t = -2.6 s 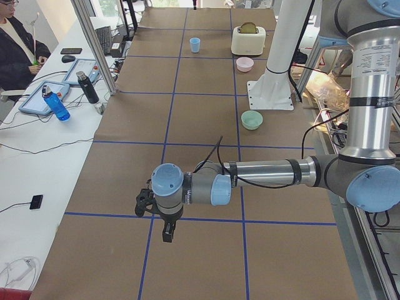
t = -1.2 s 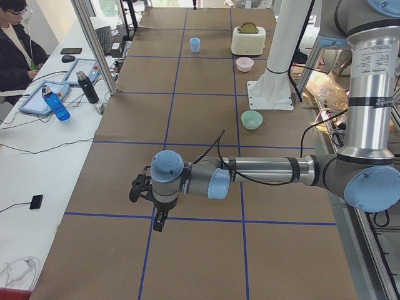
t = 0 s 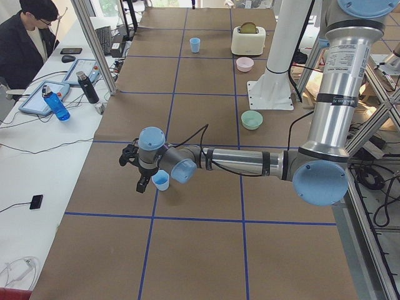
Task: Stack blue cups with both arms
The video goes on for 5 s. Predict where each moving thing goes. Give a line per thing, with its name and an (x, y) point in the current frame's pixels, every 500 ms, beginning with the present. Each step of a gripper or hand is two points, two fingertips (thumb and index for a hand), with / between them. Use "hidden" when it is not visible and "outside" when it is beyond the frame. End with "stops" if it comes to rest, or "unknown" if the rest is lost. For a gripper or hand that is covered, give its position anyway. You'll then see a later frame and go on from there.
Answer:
light blue cup: (161, 180) (161, 179) (162, 179) (162, 166) (163, 125) (179, 99) (195, 86) (199, 87) stops
robot's left gripper: (144, 190)/(152, 172) (150, 189)/(157, 173) (155, 188)/(159, 179) (157, 174)/(157, 174) (156, 133)/(156, 133) (178, 96)/(178, 95) (196, 89)/(196, 89) (199, 91)/(199, 90) (200, 91)/(200, 90) (194, 90)/(196, 81) (173, 102)/(177, 91)

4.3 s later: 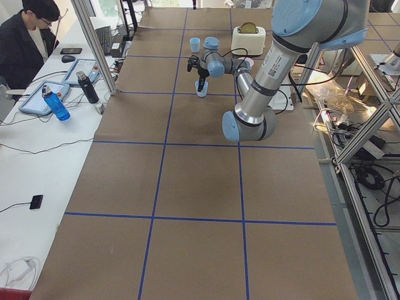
light blue cup: (195, 45) (195, 45) (195, 45) (195, 45) (195, 45) (195, 45) (195, 45) (195, 45) (194, 43) (194, 49) (194, 59)
robot's left gripper: (199, 91)/(200, 86) (184, 95)/(187, 84) (156, 120)/(162, 108) (152, 181)/(158, 164) (154, 234)/(162, 212) (160, 243)/(167, 219) (161, 243)/(168, 220) (161, 243)/(168, 220) (161, 243)/(168, 220) (162, 243)/(169, 220) (163, 237)/(169, 214)
robot's right gripper: (194, 10)/(193, 4) (190, 8)/(188, 2) (182, 8)/(180, 2) (180, 10)/(177, 4) (184, 22)/(180, 17) (189, 35)/(186, 30) (192, 40)/(188, 34) (193, 42)/(191, 39) (191, 39)/(191, 39) (184, 38)/(184, 37) (182, 48)/(182, 48)

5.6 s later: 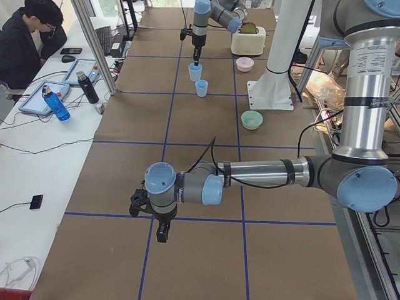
light blue cup: (195, 72) (197, 74) (199, 76) (201, 78) (202, 80) (202, 83) stops
hand on the right: (42, 62)/(44, 63) (44, 43)/(44, 46) (55, 43)/(57, 46) (66, 44)/(71, 46) (74, 45)/(82, 47) (73, 45)/(82, 47) stops
robot's right gripper: (196, 67)/(196, 67) (199, 70)/(199, 70) (201, 72)/(201, 72) (203, 73)/(203, 73) (203, 75)/(203, 72) (197, 67)/(198, 60) (178, 40)/(178, 34) (180, 21)/(178, 15) (192, 13)/(190, 6) (198, 10)/(198, 3) (200, 7)/(200, 0)

